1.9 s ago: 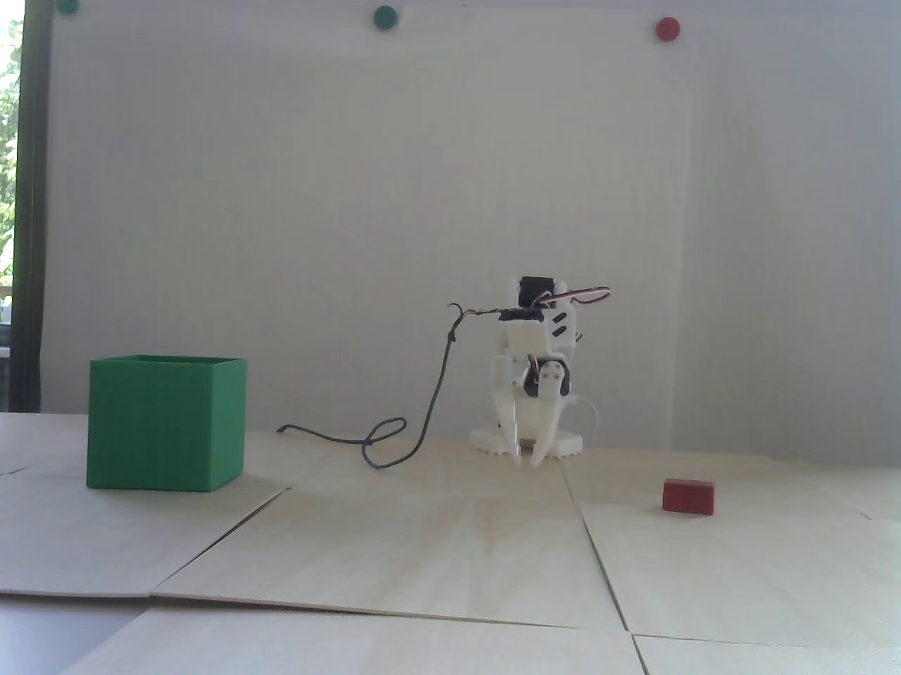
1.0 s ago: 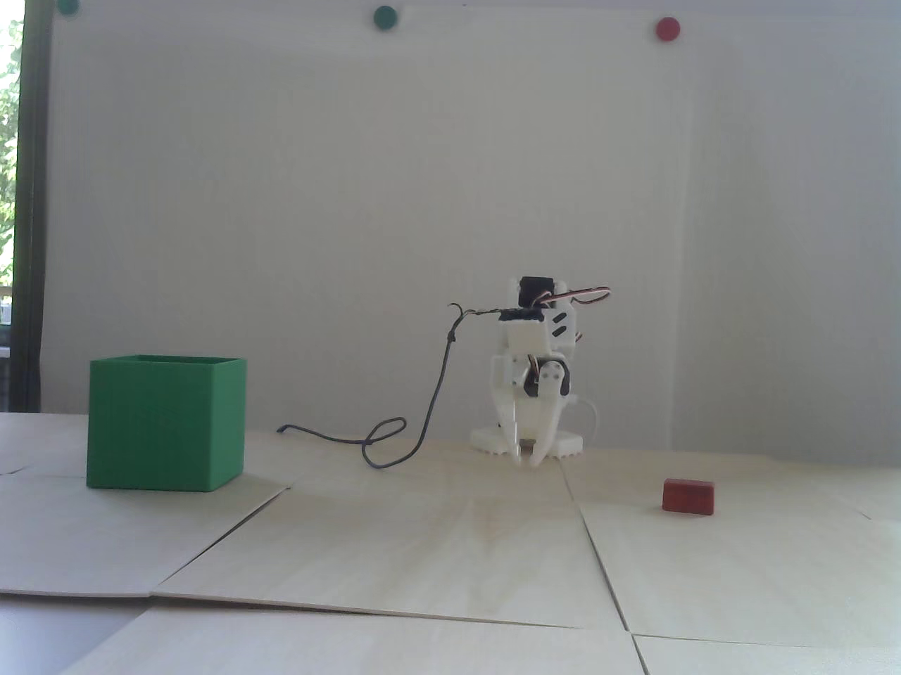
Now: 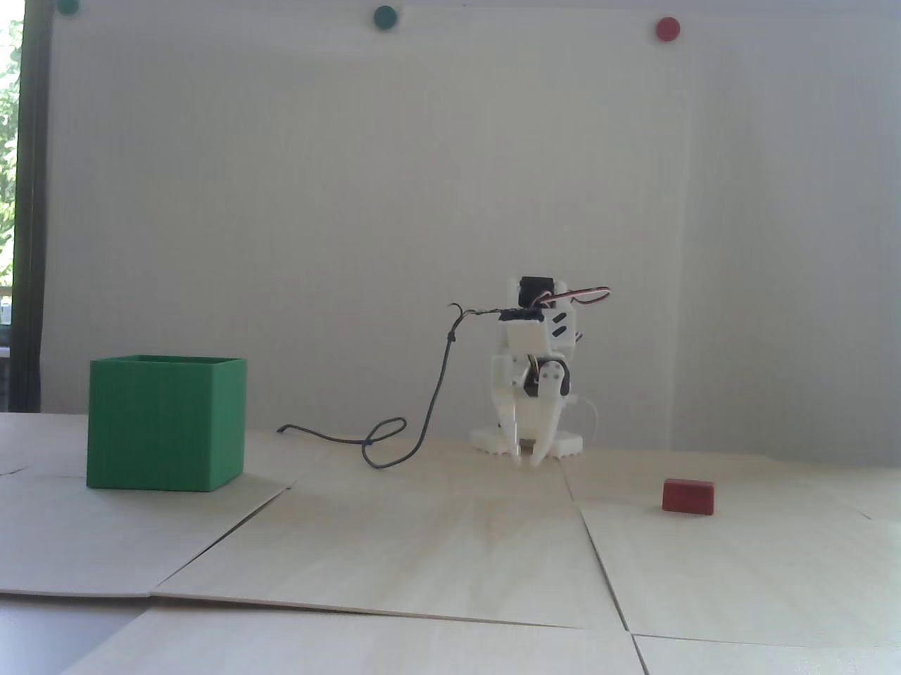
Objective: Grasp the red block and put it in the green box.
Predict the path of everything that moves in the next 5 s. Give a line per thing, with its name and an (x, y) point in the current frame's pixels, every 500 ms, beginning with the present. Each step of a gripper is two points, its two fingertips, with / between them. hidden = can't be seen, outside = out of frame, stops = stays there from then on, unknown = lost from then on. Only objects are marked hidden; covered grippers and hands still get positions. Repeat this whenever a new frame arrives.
gripper: (530, 455)/(530, 455) (530, 455)/(530, 455) (546, 407)/(546, 407) (564, 344)/(564, 343) (640, 316)/(641, 316) (707, 399)/(708, 399) (688, 440)/(688, 440) (677, 451)/(711, 447) (670, 477)/(716, 474) (669, 481)/(715, 478) (653, 502)/(699, 503)

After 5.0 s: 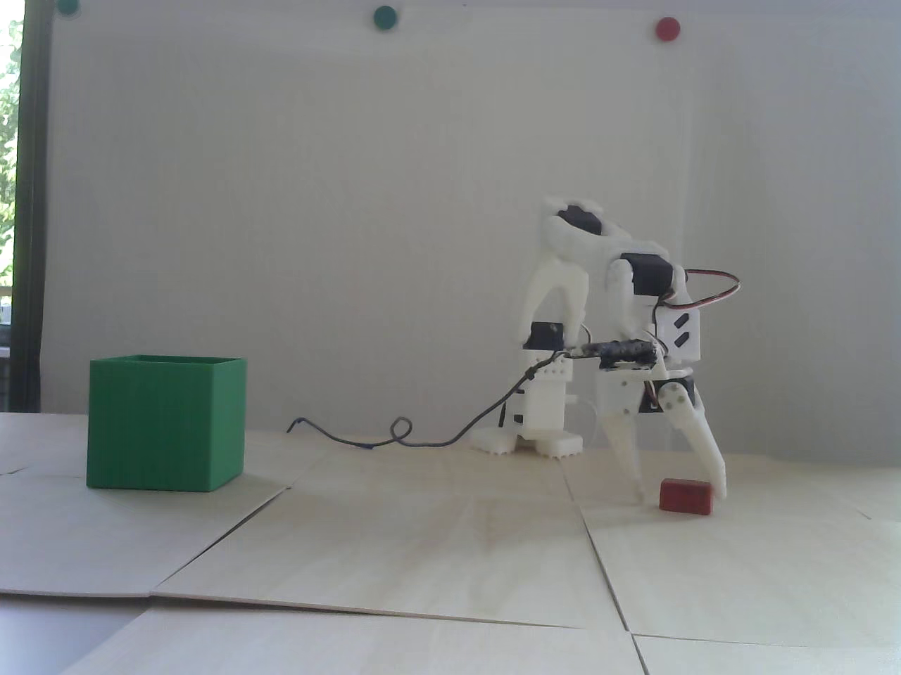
red block: (686, 496) (673, 494) (631, 467) (432, 368) (234, 270) (219, 213) (211, 203) hidden hidden hidden hidden
gripper: (653, 502)/(699, 503) (655, 499)/(680, 500) (634, 473)/(659, 473) (424, 270)/(437, 262) (204, 242)/(203, 229) (229, 205)/(235, 189) (210, 201)/(214, 186) (202, 202)/(209, 176) (215, 201)/(219, 188) (419, 223)/(419, 223) (537, 338)/(537, 338)

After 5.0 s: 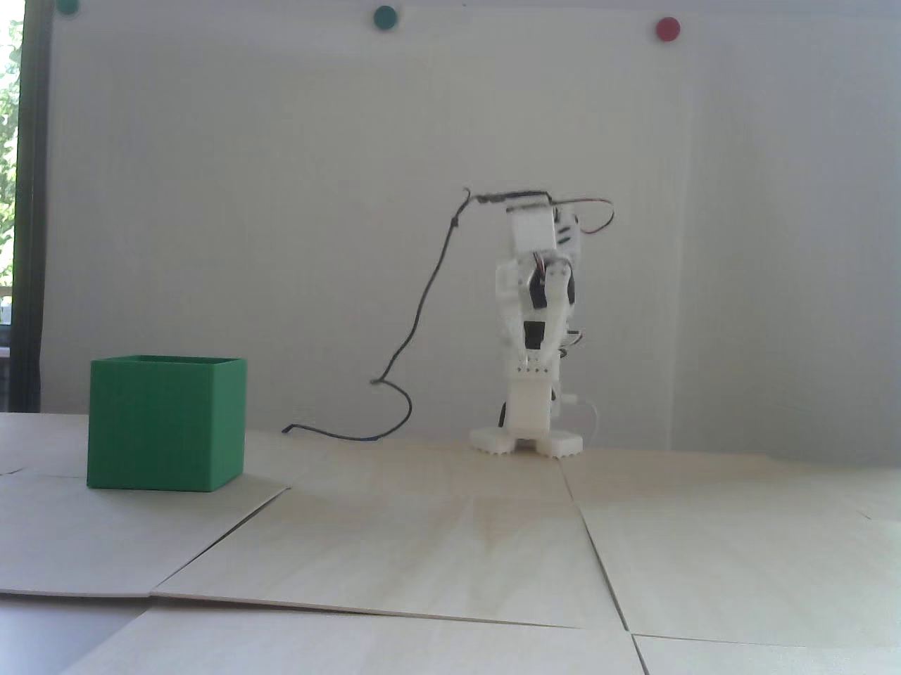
gripper: (537, 338)/(537, 338) (530, 450)/(530, 450) (512, 457)/(512, 457) stops

